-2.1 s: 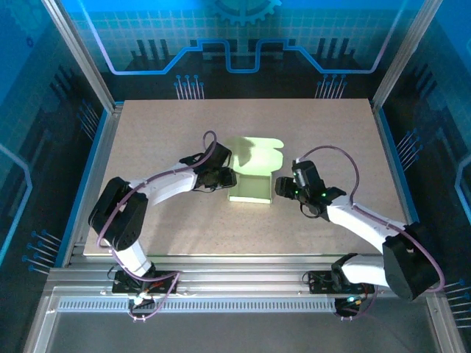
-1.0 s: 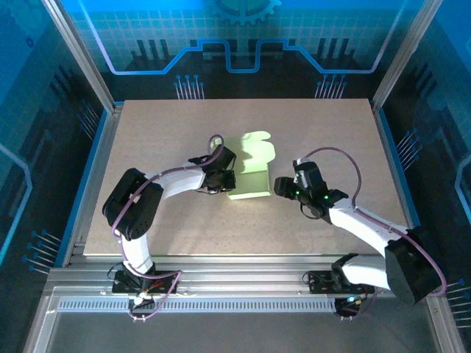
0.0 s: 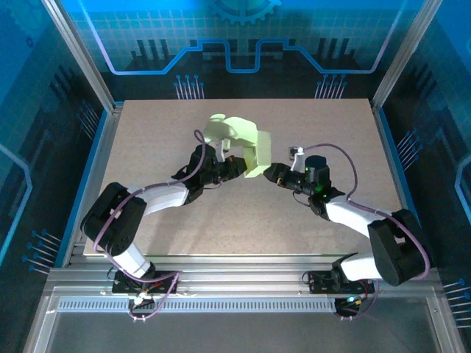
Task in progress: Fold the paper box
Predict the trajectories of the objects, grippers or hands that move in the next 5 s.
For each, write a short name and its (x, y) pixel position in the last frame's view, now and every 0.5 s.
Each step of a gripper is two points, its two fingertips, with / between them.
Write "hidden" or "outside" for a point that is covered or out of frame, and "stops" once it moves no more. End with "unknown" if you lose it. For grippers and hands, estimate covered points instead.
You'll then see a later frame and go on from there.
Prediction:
light green paper box: (243, 143) (247, 150) (250, 158) (248, 159) (237, 163) (229, 176) (229, 176) (230, 176) (233, 173) stops
robot's left gripper: (248, 164)/(248, 164) (246, 166)/(246, 166) (246, 166)/(246, 166) (243, 167)/(243, 167) (222, 175)/(222, 174) (207, 195)/(208, 195) (202, 194)/(216, 194) (202, 201)/(221, 196) (214, 200)/(230, 193) stops
robot's right gripper: (262, 167)/(268, 170) (265, 167)/(271, 170) (268, 162)/(272, 165) (257, 166)/(262, 168) (287, 161)/(298, 168) (286, 169)/(301, 174) (271, 170)/(288, 173) (248, 183)/(262, 181) (248, 190)/(257, 189) stops

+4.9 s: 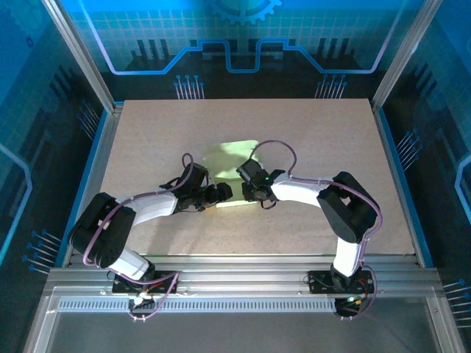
robot's left gripper: (214, 202)/(230, 195) (214, 202)/(230, 195) (214, 203)/(229, 196) (213, 203)/(229, 196) (214, 203)/(230, 196) (213, 203)/(230, 197) (213, 203)/(229, 196) (213, 203)/(229, 196) (204, 190)/(223, 186) (186, 152)/(210, 161) (193, 154)/(214, 169)
robot's right gripper: (249, 192)/(257, 191) (248, 185)/(258, 184) (252, 186)/(254, 186) (251, 185)/(253, 185) (252, 185)/(254, 185) (256, 190)/(257, 190) (257, 188)/(259, 187) (252, 183)/(264, 178) (249, 177)/(265, 169) (257, 146)/(266, 131) (250, 152)/(252, 139)

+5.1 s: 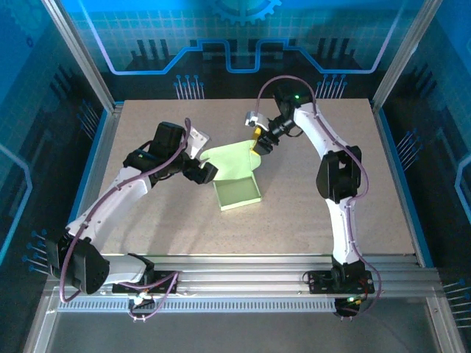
light green paper box: (233, 174) (233, 174) (233, 173) (234, 174) (235, 175) (235, 175) (235, 173) (236, 171) (234, 173) (242, 174) (244, 179)
robot's left gripper: (193, 154)/(213, 169) (191, 155)/(212, 170) (191, 154)/(212, 170) (189, 154)/(209, 166) (200, 163)/(212, 169) (204, 172)/(208, 174) (207, 169)/(207, 169) (211, 163)/(211, 163) (214, 160)/(214, 160) (221, 163)/(222, 163) (224, 169)/(224, 169)
robot's right gripper: (251, 152)/(253, 141) (253, 155)/(253, 149) (254, 154)/(254, 154) (254, 155)/(254, 155) (254, 155)/(254, 155) (254, 155)/(254, 154) (254, 153)/(254, 153) (256, 149)/(256, 149) (257, 162)/(257, 162) (264, 161)/(264, 161) (264, 168)/(265, 168)

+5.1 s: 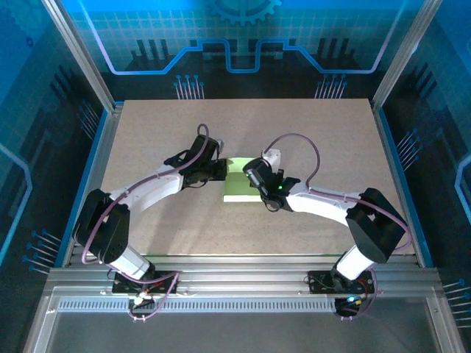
light green paper box: (244, 180) (244, 188) stops
robot's left gripper: (224, 170)/(224, 170) (224, 179)/(225, 179) (226, 185)/(226, 185) (223, 193)/(223, 193) (223, 196)/(223, 196) (222, 197)/(222, 197) (220, 196)/(226, 198) (207, 198)/(230, 207) (203, 193)/(224, 202) (210, 184)/(226, 182) (217, 191)/(227, 188)
robot's right gripper: (264, 169)/(265, 169) (265, 176)/(266, 176) (267, 181)/(267, 181) (265, 191)/(265, 191) (257, 194)/(270, 192) (261, 188)/(282, 182) (260, 176)/(280, 175) (256, 183)/(275, 185) (254, 183)/(273, 185) (254, 183)/(272, 185) (255, 187)/(271, 189)

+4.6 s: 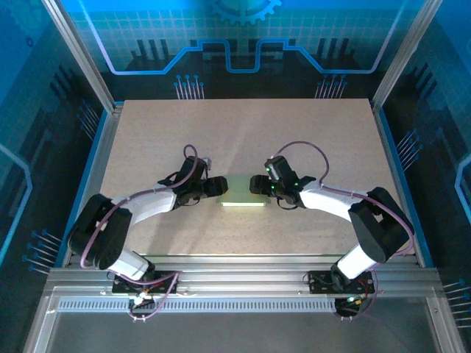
light green paper box: (244, 190) (244, 190) (245, 190) (242, 190) (240, 190) (240, 189) (240, 189) (242, 184) (257, 167) (270, 155) (271, 156)
robot's left gripper: (210, 188)/(224, 185) (218, 190)/(228, 187) (218, 191)/(226, 188) (217, 191)/(223, 189) (217, 191)/(220, 189) (217, 190)/(220, 188) (217, 190)/(220, 188) (216, 190)/(221, 186) (201, 173)/(217, 174) (220, 156)/(236, 180) (248, 155)/(257, 176)
robot's right gripper: (254, 184)/(272, 186) (255, 186)/(271, 188) (256, 183)/(272, 188) (250, 181)/(263, 188) (248, 178)/(259, 186) (256, 174)/(269, 184) (248, 181)/(258, 189) (247, 181)/(251, 186) (260, 168)/(264, 173) (282, 150)/(285, 156) (283, 150)/(285, 157)

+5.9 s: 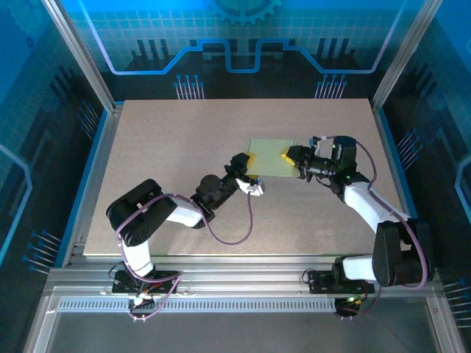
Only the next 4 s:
light green paper box: (272, 157) (273, 157) (266, 163) (262, 177) (253, 191) (247, 202) stops
robot's left gripper: (253, 155)/(257, 164) (254, 158)/(257, 165) (250, 164)/(254, 172) (244, 176)/(247, 186) (230, 190)/(232, 200) (230, 201)/(232, 210) stops
robot's right gripper: (281, 154)/(283, 162) (281, 154)/(283, 164) (289, 153)/(294, 165) (302, 156)/(313, 162) (278, 180)/(290, 170) (268, 190)/(275, 182) (267, 192)/(270, 188) (270, 193)/(270, 192) (270, 190)/(271, 190)

